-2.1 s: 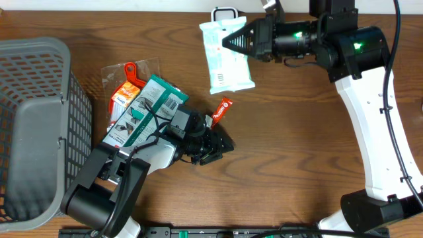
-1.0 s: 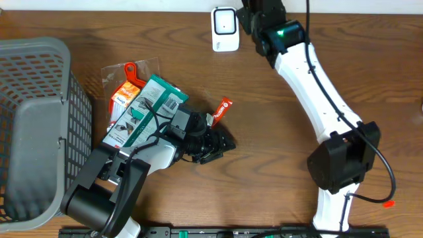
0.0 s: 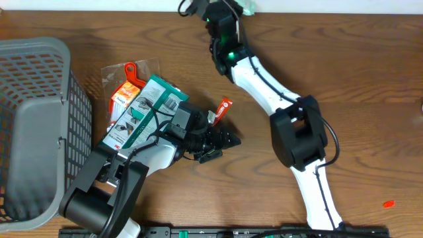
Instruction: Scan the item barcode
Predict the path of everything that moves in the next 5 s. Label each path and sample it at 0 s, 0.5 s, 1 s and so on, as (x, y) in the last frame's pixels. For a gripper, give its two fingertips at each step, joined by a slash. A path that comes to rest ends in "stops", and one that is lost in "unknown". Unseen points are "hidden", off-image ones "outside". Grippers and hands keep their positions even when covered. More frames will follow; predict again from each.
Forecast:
pale green wipes pack: (237, 5) (221, 15) (216, 19) (218, 18) (217, 19) (214, 21) (214, 17) (217, 16) (219, 15) (214, 18) (210, 20)
green and white flat package: (143, 119) (143, 119) (141, 118) (138, 117) (136, 117) stops
red dustpan in clear bag: (133, 96) (133, 96) (130, 96) (126, 96) (125, 95) stops
small orange packet: (126, 94) (126, 94) (124, 91) (121, 87) (120, 86) stops
robot's left gripper: (227, 148)/(244, 139) (227, 148)/(244, 139) (203, 134)/(219, 122) (165, 122)/(189, 113) (159, 121)/(184, 112) stops
robot's right gripper: outside (204, 15)/(205, 13) (215, 11)/(216, 10) (211, 12)/(212, 11) (208, 16)/(208, 14) (206, 17)/(207, 15) (206, 12)/(207, 10) (209, 12)/(210, 11) (210, 10)/(211, 8) (208, 15)/(209, 13) (201, 19)/(202, 17)

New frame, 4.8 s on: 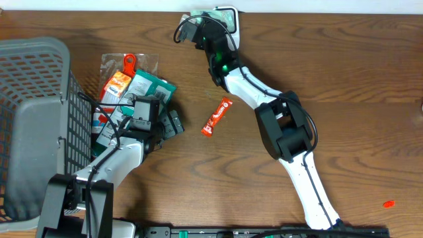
pale green wipes pack: (211, 20) (208, 20) (211, 7) (212, 11) (213, 15) (215, 20) (216, 16) (219, 7) (252, 23) (334, 56) (410, 66)
robot's right gripper: (203, 17)/(204, 16) (200, 16)/(201, 15) (201, 6)/(202, 5) (196, 11)/(196, 9) (200, 18)/(200, 16) (208, 19)/(209, 17) (208, 13)/(208, 12) outside (254, 19)/(256, 17) (336, 38)/(339, 38) outside

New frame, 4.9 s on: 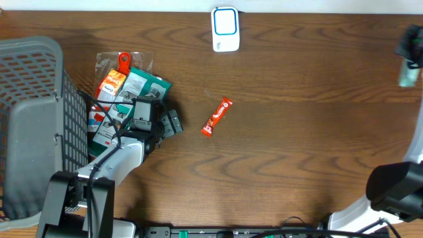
pale green wipes pack: (410, 66) hidden hidden hidden (422, 135) (422, 135) hidden (422, 135) stops
robot's left gripper: (155, 118)/(181, 110) (154, 118)/(181, 111) (154, 118)/(181, 111) (154, 119)/(181, 111) (154, 119)/(180, 111) (154, 119)/(180, 111) (154, 118)/(180, 110) (154, 119)/(181, 111) (173, 125)/(196, 116) (202, 139)/(225, 132) (195, 129)/(214, 121)
robot's right gripper: (419, 47)/(422, 48) outside outside outside outside (410, 48)/outside (282, 22)/(318, 20) (251, 56)/(282, 57) (231, 80)/(257, 83) (228, 87)/(253, 90) (228, 88)/(254, 91)

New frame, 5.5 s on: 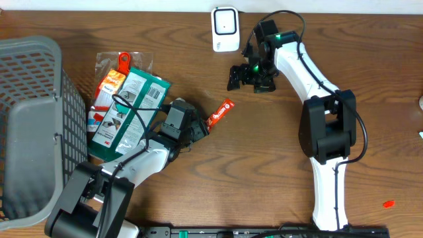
red coffee sachet: (216, 116) (218, 115) (217, 115) (214, 117) (223, 132) (223, 132) (223, 132) (223, 132) (223, 133) (210, 135) (214, 118)
robot's left gripper: (197, 123)/(213, 117) (210, 126)/(211, 125) (210, 126)/(211, 125) (213, 107)/(214, 107) (220, 106)/(223, 108) (184, 131)/(198, 134) (130, 125)/(157, 121) (125, 126)/(152, 121) stops
robot's right gripper: (229, 88)/(254, 91) (231, 88)/(256, 91) (232, 88)/(258, 90) (235, 88)/(261, 89) (238, 89)/(265, 89) (227, 99)/(253, 101) (221, 107)/(249, 111) (216, 117)/(236, 121) (224, 121)/(224, 121) (207, 123)/(207, 123) (222, 90)/(222, 90)

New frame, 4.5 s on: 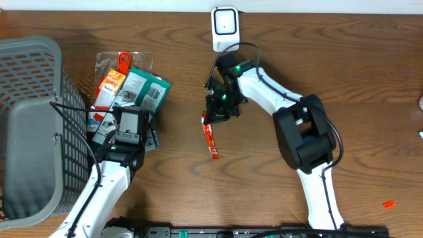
red coffee sachet: (210, 135) (215, 117) (220, 99) (217, 68) (216, 44) (218, 48) (218, 60) (216, 63) (212, 61) (214, 54) (215, 55)
robot's left gripper: (125, 127)/(152, 121) (127, 129)/(153, 124) (129, 136)/(154, 130) (129, 135)/(155, 129) (129, 135)/(155, 129) (129, 135)/(155, 129) (129, 135)/(155, 129) (129, 135)/(155, 129) (129, 135)/(155, 129) (129, 135)/(155, 129) (142, 123)/(166, 119)
robot's right gripper: (206, 123)/(206, 123) (223, 88)/(223, 88) (220, 85)/(220, 85) (214, 53)/(214, 53) (220, 27)/(220, 27) (223, 21)/(223, 21) (218, 37)/(218, 37) (218, 47)/(218, 47) (212, 47)/(212, 47) (215, 37)/(215, 37) (219, 23)/(219, 23)

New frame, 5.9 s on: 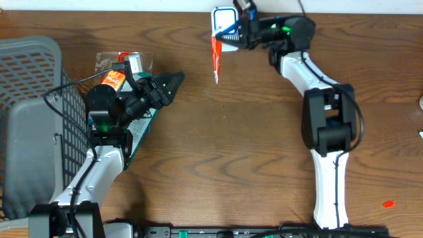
red coffee sachet: (216, 56) (200, 67) (192, 72) (183, 79) (183, 79) (183, 79) (183, 79) (184, 79) (184, 83) (186, 87) (187, 91)
robot's left gripper: (174, 68)/(186, 72) (190, 83)/(197, 90) (191, 82)/(197, 89) (190, 79)/(196, 86) (180, 74)/(186, 79) (179, 74)/(184, 78) (185, 76)/(186, 78) (185, 76)/(185, 77) (183, 78)/(183, 78) (190, 92)/(190, 92) (189, 75)/(190, 75)
robot's right gripper: (215, 40)/(215, 40) (198, 53)/(198, 53) (191, 58)/(191, 58) (180, 65)/(180, 65) (180, 65)/(180, 65) (180, 65)/(180, 65) (180, 65)/(180, 65) (180, 64)/(180, 67) (190, 51)/(190, 64) (215, 43)/(215, 61) (214, 55)/(214, 73)

